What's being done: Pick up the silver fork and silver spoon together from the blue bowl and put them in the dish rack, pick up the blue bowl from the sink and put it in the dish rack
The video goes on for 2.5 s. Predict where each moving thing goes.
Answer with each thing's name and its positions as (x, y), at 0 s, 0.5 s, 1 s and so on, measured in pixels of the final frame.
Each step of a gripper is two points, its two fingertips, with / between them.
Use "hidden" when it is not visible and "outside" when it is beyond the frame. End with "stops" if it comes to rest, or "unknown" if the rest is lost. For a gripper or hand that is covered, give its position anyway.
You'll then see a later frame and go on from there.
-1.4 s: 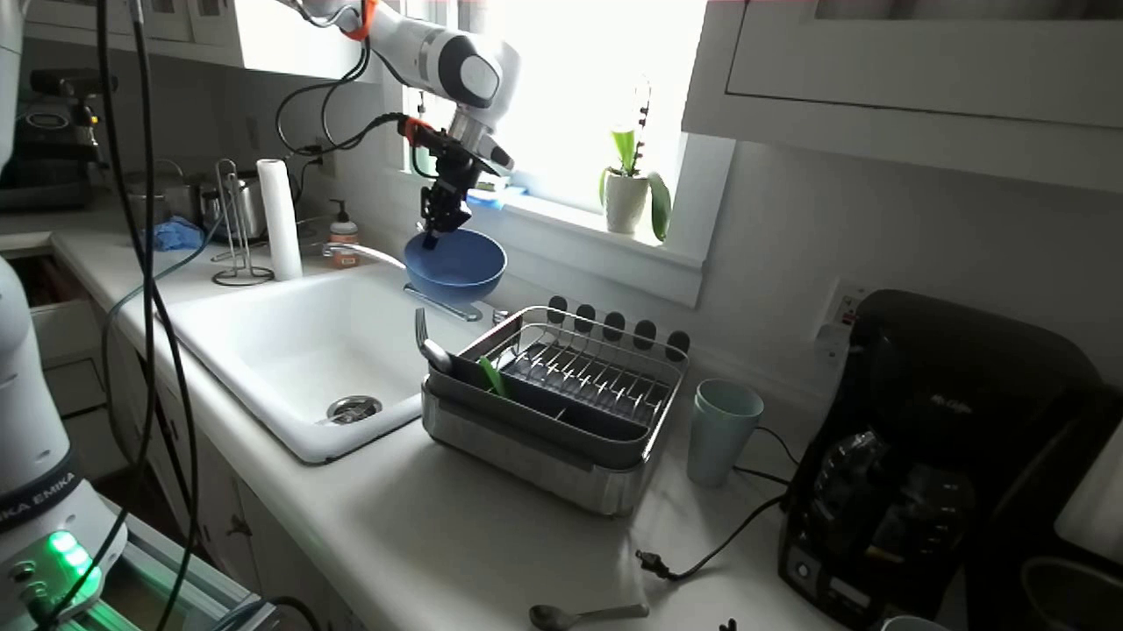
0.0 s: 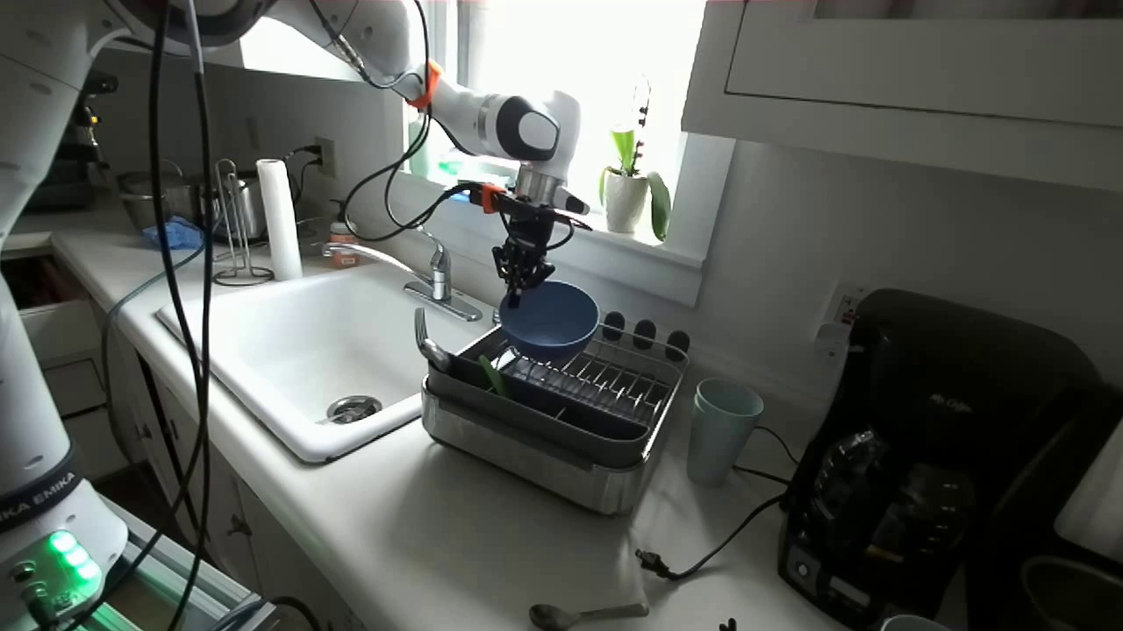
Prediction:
gripper: (513, 308)/(511, 307) (523, 311)/(521, 310) (530, 313)/(527, 311) (543, 303)/(527, 296) (568, 258)/(533, 249) (571, 222)/(532, 216)

